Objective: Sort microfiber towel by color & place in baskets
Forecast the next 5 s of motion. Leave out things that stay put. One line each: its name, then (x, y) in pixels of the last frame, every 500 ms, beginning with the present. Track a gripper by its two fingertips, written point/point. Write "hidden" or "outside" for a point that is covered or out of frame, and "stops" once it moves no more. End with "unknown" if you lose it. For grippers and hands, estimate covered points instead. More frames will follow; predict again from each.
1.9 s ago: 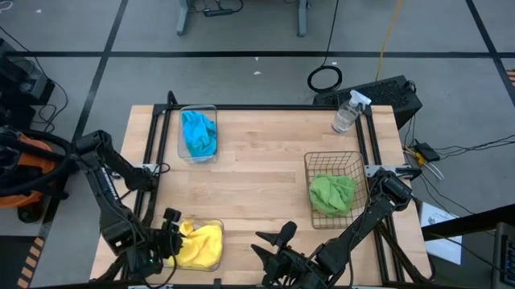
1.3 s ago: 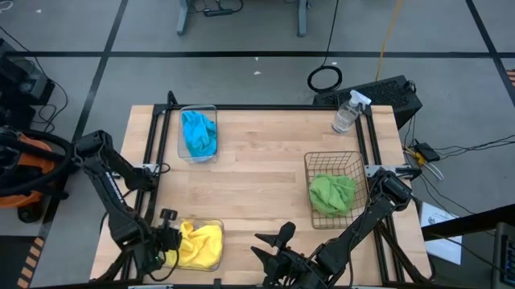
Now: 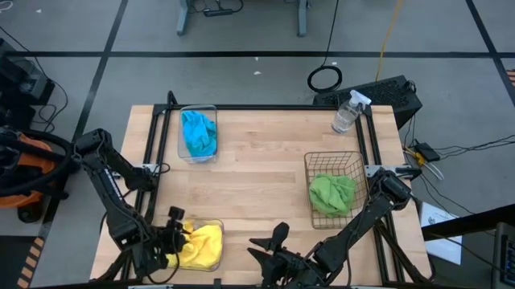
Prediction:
robot's left gripper: (190, 232)/(188, 240) (179, 245)/(178, 246) (205, 238)/(205, 238) (211, 216)/(211, 216) (229, 186)/(229, 187) (232, 172)/(232, 172) (220, 165)/(220, 165) (215, 165)/(215, 165) (209, 167)/(209, 168) (206, 168)/(206, 168) (203, 171)/(203, 171)
robot's right gripper: (248, 248)/(250, 240) (246, 246)/(247, 245) (258, 228)/(258, 228) (269, 200)/(269, 200) (283, 175)/(283, 175) (289, 174)/(289, 174) (309, 172)/(309, 172) (313, 173)/(313, 173) (319, 175)/(319, 175) (325, 177)/(325, 177) (324, 180)/(324, 180)

